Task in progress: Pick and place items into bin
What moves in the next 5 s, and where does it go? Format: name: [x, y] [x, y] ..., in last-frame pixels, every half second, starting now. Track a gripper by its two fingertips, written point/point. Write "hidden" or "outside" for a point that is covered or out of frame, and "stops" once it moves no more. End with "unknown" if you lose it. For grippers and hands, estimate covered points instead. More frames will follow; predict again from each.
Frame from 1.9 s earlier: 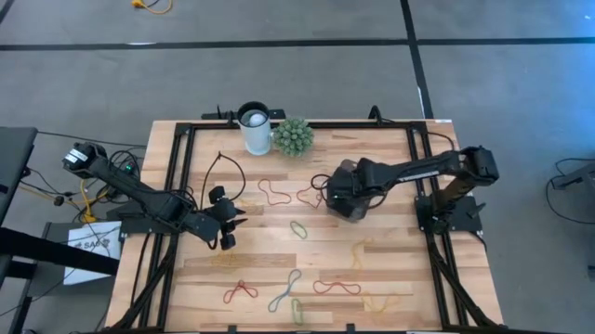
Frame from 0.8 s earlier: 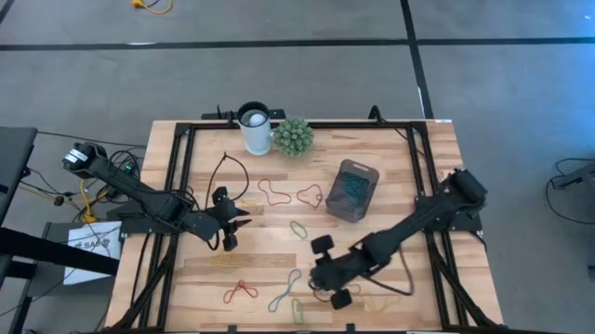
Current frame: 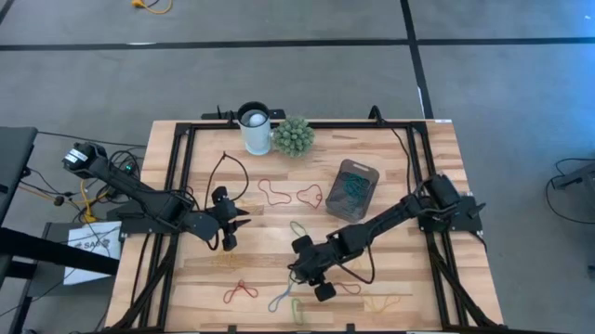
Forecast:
blue rubber band: [284, 290] [284, 290] [284, 291] [285, 293] [286, 293] [305, 275] [324, 256] [342, 205] [350, 189] stops
robot's right gripper: [299, 283]/[297, 279] [298, 277]/[296, 273] [302, 283]/[301, 279] [309, 289]/[307, 285] [308, 288]/[307, 286] [311, 285]/[311, 285] [321, 254]/[321, 254] [341, 197]/[341, 197] [351, 172]/[351, 172] [358, 182]/[358, 182] [352, 186]/[352, 185]

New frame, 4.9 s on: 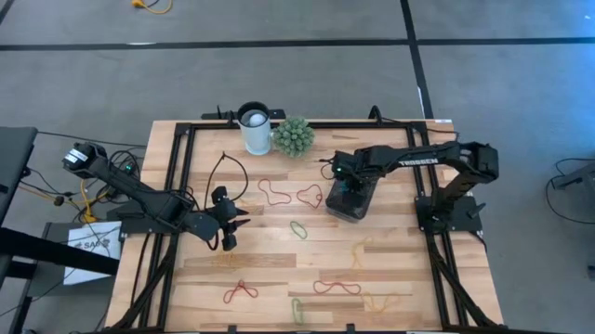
red rubber band: [311, 196] [311, 196] [311, 196] [311, 196] [311, 196] [311, 196] [311, 196] [311, 196] [313, 196] [317, 197] [324, 196]
robot's left gripper: [249, 214]/[250, 219] [249, 214]/[250, 219] [249, 214]/[250, 219] [249, 214]/[250, 219] [259, 205]/[261, 210] [282, 204]/[284, 209] [294, 201]/[296, 206] [306, 201]/[307, 207] [311, 199]/[313, 204] [311, 200]/[311, 200] [327, 184]/[327, 184]
robot's right gripper: [351, 184]/[351, 184] [353, 191]/[354, 187] [357, 181]/[359, 177] [359, 203]/[359, 199] [373, 189]/[373, 183] [362, 207]/[362, 202] [353, 215]/[353, 210] stops

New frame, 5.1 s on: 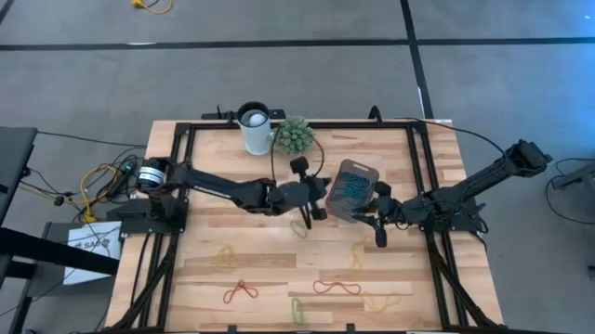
red rubber band: [328, 195] [339, 196] [341, 199] stops
robot's left gripper: [331, 178]/[331, 178] [340, 180]/[340, 180] [342, 185]/[342, 185] [347, 187]/[347, 187] [345, 193]/[345, 193] [345, 191]/[346, 195] [346, 195]/[347, 199] [338, 190]/[340, 194] [323, 182]/[324, 188] [250, 151]/[253, 156] [236, 184]/[239, 188]

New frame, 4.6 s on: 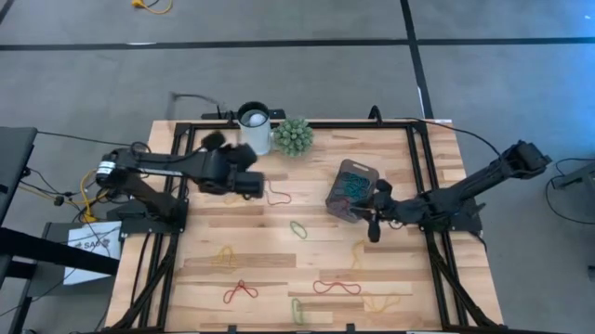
robot's left gripper: [235, 148]/[238, 153] [249, 193]/[252, 198] [274, 199]/[275, 203] [280, 201]/[282, 204] [279, 203]/[280, 203] [300, 204]/[300, 204] [280, 203]/[280, 203] [282, 211]/[282, 211] [283, 209]/[283, 209] [282, 202]/[283, 207] [281, 203]/[283, 210]

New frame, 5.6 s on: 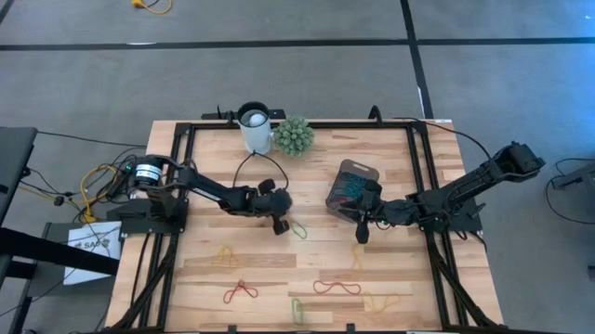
red rubber band: [281, 203] [307, 201] [335, 199] [341, 199] [346, 200] [347, 205] stops
robot's left gripper: [289, 207]/[289, 207] [310, 199]/[310, 199] [338, 192]/[338, 192] [344, 190]/[344, 190] [348, 187]/[348, 187] [339, 201]/[339, 201] [331, 195]/[331, 195] [262, 218]/[262, 218] [230, 275]/[230, 275] [233, 286]/[234, 293] [241, 286]/[243, 295]
robot's right gripper: [338, 210]/[340, 205] [338, 210]/[340, 205] [339, 197]/[341, 192] [352, 187]/[354, 183] [354, 188]/[356, 183] [354, 188]/[356, 184] [354, 188]/[356, 184] [351, 201]/[352, 196] [351, 201]/[352, 197] [351, 198]/[352, 194] [350, 178]/[352, 174]

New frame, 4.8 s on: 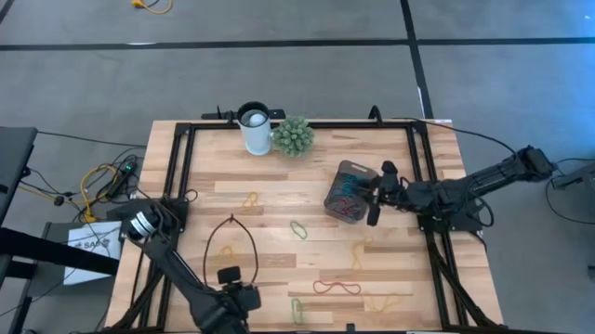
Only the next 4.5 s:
red rubber band: hidden hidden [240, 291] [240, 291] [241, 291] hidden [339, 203] [344, 202] stops
robot's left gripper: [242, 291]/[243, 300] [236, 282]/[238, 290] [233, 278]/[236, 287] [240, 279]/[243, 287] [262, 263]/[262, 263] [319, 218]/[319, 218] [341, 189]/[341, 189] [345, 196]/[345, 196] [338, 198]/[338, 199] [340, 196]/[341, 201]
robot's right gripper: [350, 187]/[352, 182] [350, 169]/[353, 165] [348, 171]/[349, 167] [348, 171]/[349, 166] [348, 171]/[349, 166] [349, 174]/[350, 170] [367, 170]/[370, 167] [364, 172]/[366, 169] stops

